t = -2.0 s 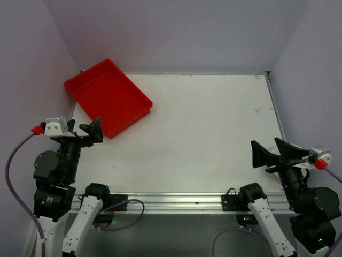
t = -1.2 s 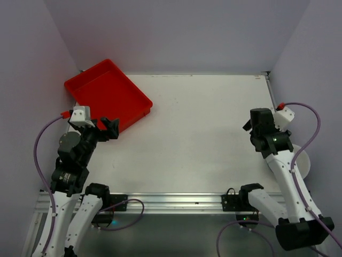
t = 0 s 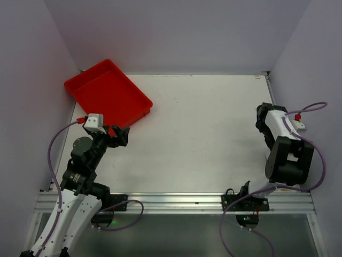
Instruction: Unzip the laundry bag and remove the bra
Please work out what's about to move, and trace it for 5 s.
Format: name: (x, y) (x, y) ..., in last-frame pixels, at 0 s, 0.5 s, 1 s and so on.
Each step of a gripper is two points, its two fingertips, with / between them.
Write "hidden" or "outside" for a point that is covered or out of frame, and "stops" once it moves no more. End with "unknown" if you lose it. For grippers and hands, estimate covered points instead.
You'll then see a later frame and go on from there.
white mesh laundry bag: (289, 162) (269, 145) (182, 125) (155, 137) (149, 137) (149, 137) (148, 138) (160, 143) stops
robot's left gripper: (110, 125)/(128, 127) (111, 126)/(129, 127) (113, 127)/(131, 128) (113, 127)/(132, 128) (108, 129)/(126, 127) (98, 134)/(117, 129) (101, 133)/(120, 129) (121, 133)/(137, 133) (136, 135)/(148, 139) (141, 133)/(150, 141) (149, 142)/(149, 143)
robot's right gripper: (277, 148)/(283, 159) (259, 138)/(260, 138) (178, 128)/(178, 128) (175, 138)/(183, 136) (150, 128)/(167, 119) (133, 138)/(143, 131) (142, 132)/(143, 132) (159, 138)/(159, 138) (159, 138)/(160, 138) (164, 135)/(164, 135) (170, 134)/(170, 134)

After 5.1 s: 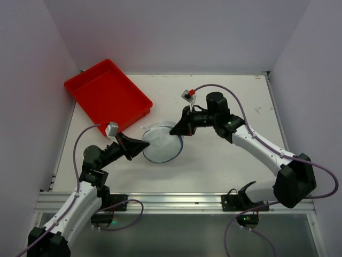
white mesh laundry bag: (162, 142) (159, 143) (157, 140) (157, 138) (166, 138) (171, 141) (176, 146) (175, 146) (173, 144) (164, 139) (163, 141)
robot's left gripper: (149, 142)/(149, 142) (148, 144)/(148, 144) (148, 138)/(148, 138) (147, 136)/(148, 135) (138, 136)/(149, 133) (145, 137)/(158, 141) (151, 142)/(163, 146) (157, 143)/(166, 148) (162, 146)/(162, 146) (159, 140)/(159, 140) (161, 140)/(161, 140)
robot's right gripper: (170, 133)/(170, 132) (170, 127)/(183, 126) (163, 141)/(175, 146) (167, 144)/(167, 144) (176, 133)/(176, 133) (180, 142)/(180, 142) (183, 144)/(183, 144) (183, 144)/(183, 143) (186, 140)/(187, 139) (183, 132)/(194, 126) (164, 153)/(170, 150)

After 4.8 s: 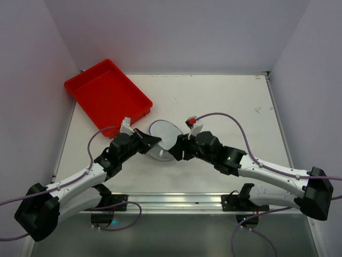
white mesh laundry bag: (164, 140) (163, 142) (162, 141) (162, 140) (163, 141) (165, 136) (163, 134) (164, 134) (165, 133) (169, 136) (171, 140)
robot's left gripper: (160, 139)/(160, 139) (161, 138)/(161, 138) (161, 138)/(161, 138) (160, 137)/(160, 137) (159, 136)/(159, 136) (156, 131)/(158, 130) (139, 130)/(153, 124) (151, 142)/(156, 140) (154, 133)/(154, 133) (148, 126)/(160, 123) (141, 135)/(152, 129)
robot's right gripper: (169, 150)/(177, 147) (157, 152)/(163, 150) (160, 149)/(165, 148) (162, 147)/(165, 147) (169, 146)/(169, 146) (180, 145)/(180, 145) (157, 145)/(157, 145) (156, 145)/(156, 145) (174, 148)/(174, 148) (172, 148)/(172, 148) (154, 144)/(154, 144)

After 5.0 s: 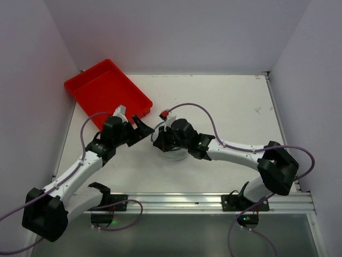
white mesh laundry bag: (171, 140) (170, 140) (171, 136) (169, 133) (167, 134) (165, 134) (165, 135) (163, 138) stops
robot's left gripper: (143, 137)/(154, 130) (157, 136)/(157, 136) (157, 126)/(158, 126) (144, 124)/(157, 119) (155, 134)/(160, 132) (154, 129)/(154, 129) (156, 133)/(156, 133) (146, 142)/(157, 140) (132, 134)/(145, 130) (139, 138)/(145, 135) (146, 138)/(148, 137)
robot's right gripper: (154, 144)/(154, 144) (162, 145)/(162, 145) (179, 147)/(179, 147) (159, 138)/(159, 138) (158, 137)/(158, 137) (173, 140)/(173, 140) (191, 135)/(191, 135) (186, 136)/(197, 133) (171, 132)/(186, 124) (152, 130)/(167, 119) (151, 137)/(166, 126)

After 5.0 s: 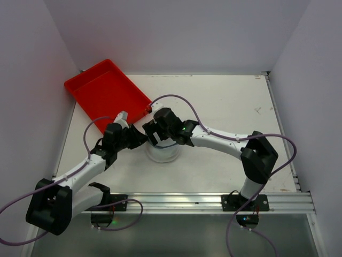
white mesh laundry bag: (162, 141) (163, 142) (164, 142) (164, 142) (164, 142) (165, 141) (170, 141) stops
robot's right gripper: (151, 137)/(166, 126) (151, 138)/(166, 127) (154, 139)/(169, 128) (157, 136)/(171, 127) (151, 138)/(167, 127) (159, 136)/(175, 126) (197, 132)/(218, 131) (191, 136)/(208, 135) (174, 137)/(188, 136) (178, 137)/(181, 137) (176, 139)/(180, 139)

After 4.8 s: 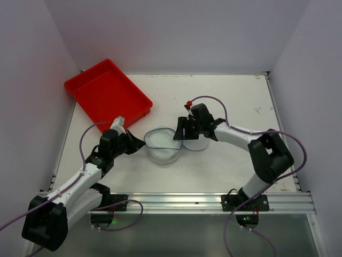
white mesh laundry bag: (172, 144) (170, 139) (169, 137) (169, 142) (172, 142) (178, 142) (178, 142) (176, 135) (170, 136) (175, 139) (177, 141)
pale mint bra: (162, 143) (164, 141) (165, 141) (166, 144) (168, 145) (169, 137) (143, 98) (115, 74) (161, 96) (162, 95) (166, 102)
yellow garment: hidden hidden hidden hidden hidden (176, 145) (171, 140) (163, 126) (159, 135) (167, 136) (173, 137)
robot's left gripper: (144, 143)/(144, 143) (143, 142)/(143, 142) (144, 123)/(156, 121) (164, 138)/(177, 138) (164, 143)/(173, 142) (168, 138)/(168, 138) (140, 94)/(140, 94) (104, 63)/(104, 63) (157, 87)/(157, 87) (151, 70)/(151, 70) (163, 95)/(163, 95)
robot's right gripper: (174, 138)/(182, 138) (180, 135)/(180, 135) (177, 129)/(177, 129) (179, 131)/(179, 131) (178, 134)/(178, 134) (185, 133)/(185, 133) (187, 134)/(187, 134) (187, 134)/(187, 134) (180, 128)/(180, 128) (186, 135)/(186, 135) (184, 136)/(185, 136)

